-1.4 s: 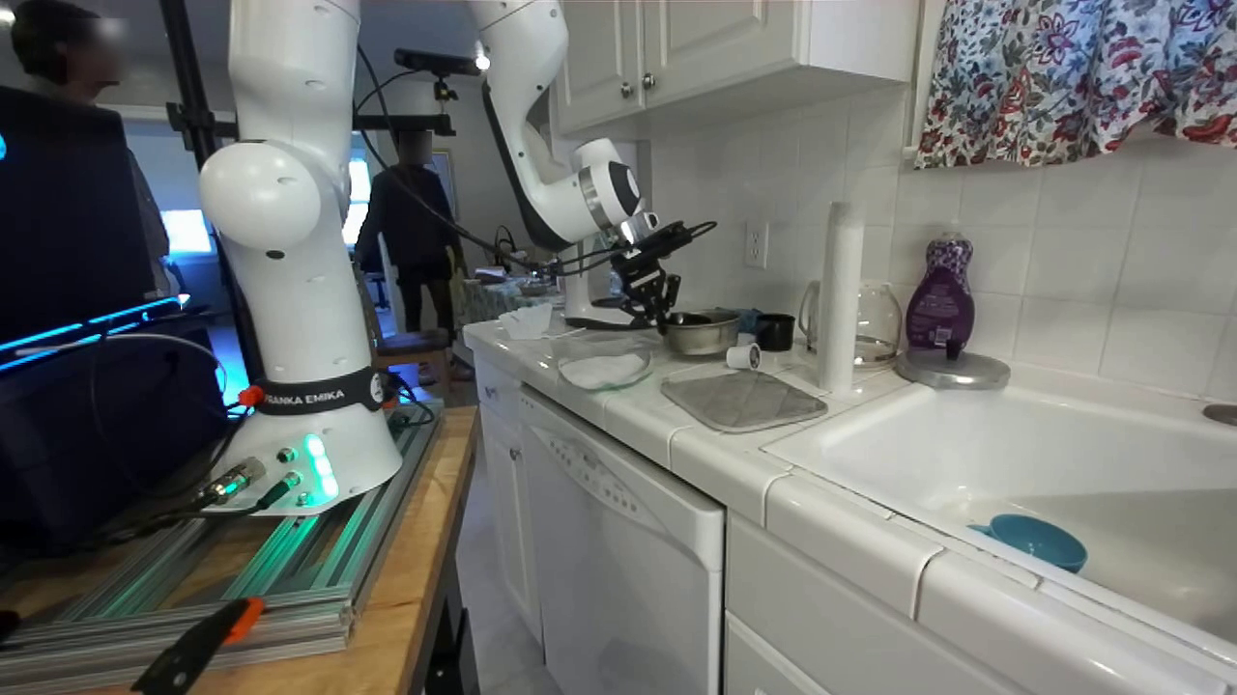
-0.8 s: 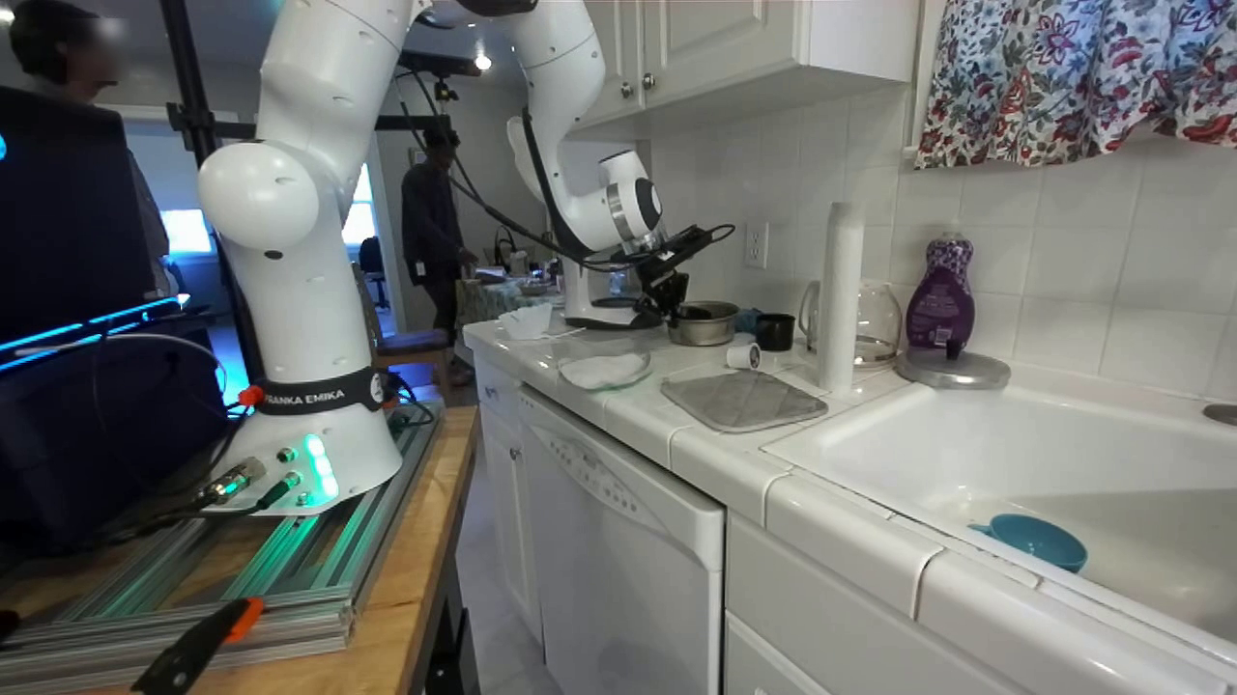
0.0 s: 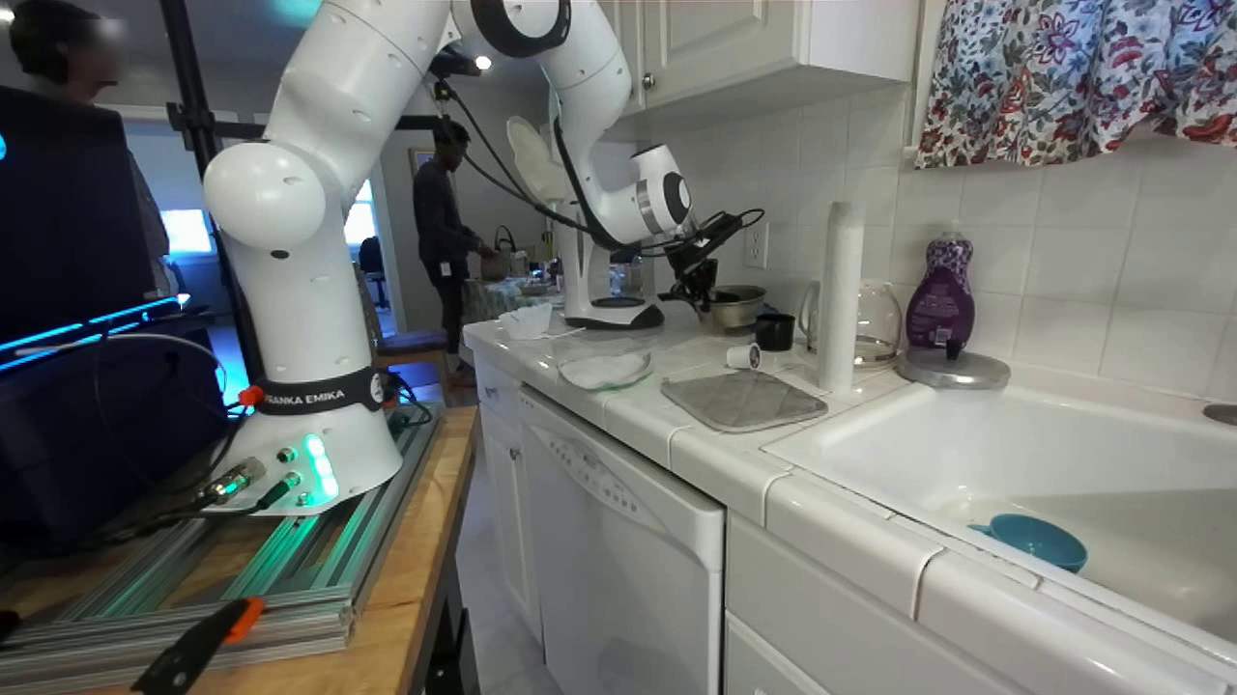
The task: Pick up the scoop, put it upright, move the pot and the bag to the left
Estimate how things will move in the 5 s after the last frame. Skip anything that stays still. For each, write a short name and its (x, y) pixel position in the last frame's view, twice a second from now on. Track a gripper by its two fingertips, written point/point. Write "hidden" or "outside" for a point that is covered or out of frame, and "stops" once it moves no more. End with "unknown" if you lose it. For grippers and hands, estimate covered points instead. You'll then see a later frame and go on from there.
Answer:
gripper: (708, 309)/(706, 311) (707, 314)/(705, 315) (711, 307)/(697, 317) (701, 300)/(670, 318) (701, 282)/(663, 305) (669, 295)/(629, 316) (674, 294)/(635, 315) (692, 314)/(658, 330) (685, 354)/(654, 361) (697, 374)/(665, 374) (700, 387)/(672, 382)

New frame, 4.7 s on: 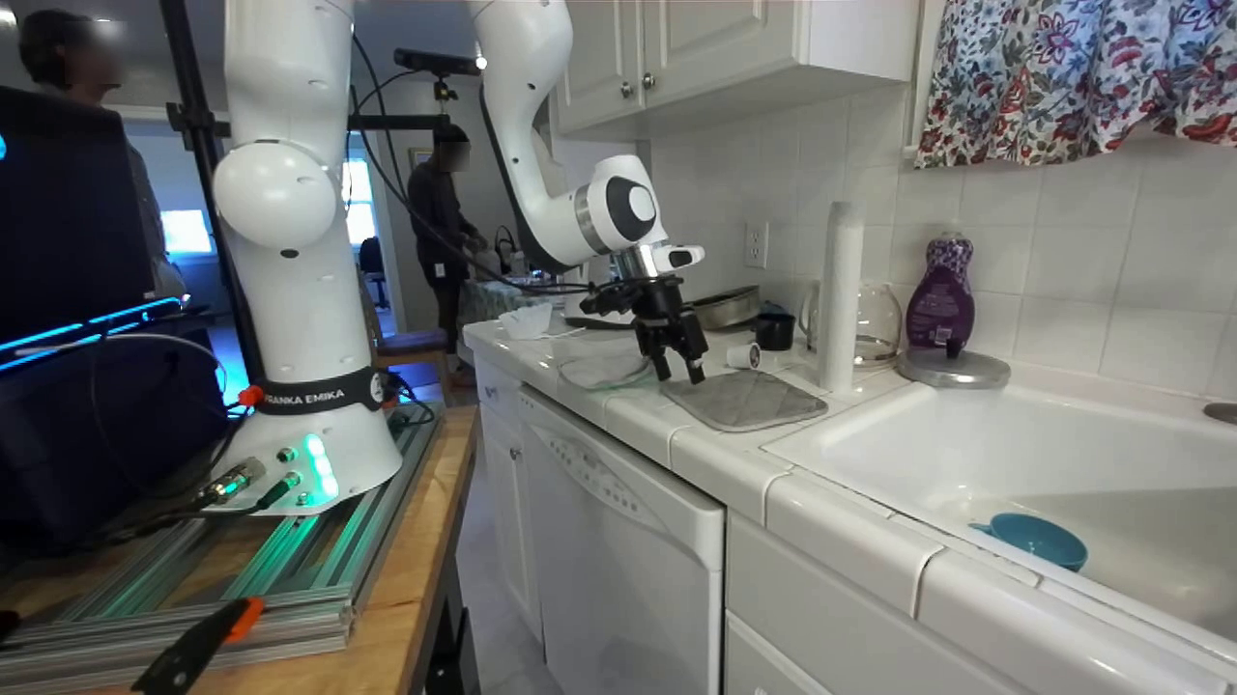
flat gray pouch: (744, 400) (748, 401) (748, 400) (717, 353) (670, 327) (662, 336) (648, 337) (634, 339) (622, 340) stops
small white bottle: (742, 357) (742, 357) (742, 357) hidden (698, 333) (696, 328) stops
gripper: (697, 381)/(667, 379) (703, 390)/(682, 385) (697, 387)/(692, 386) (679, 319)/(676, 321) (644, 294)/(641, 297) (636, 318)/(633, 321) (611, 345)/(607, 347) (597, 347)/(591, 351) (597, 343)/(571, 356) (625, 300)/(585, 315) (661, 298)/(617, 311)

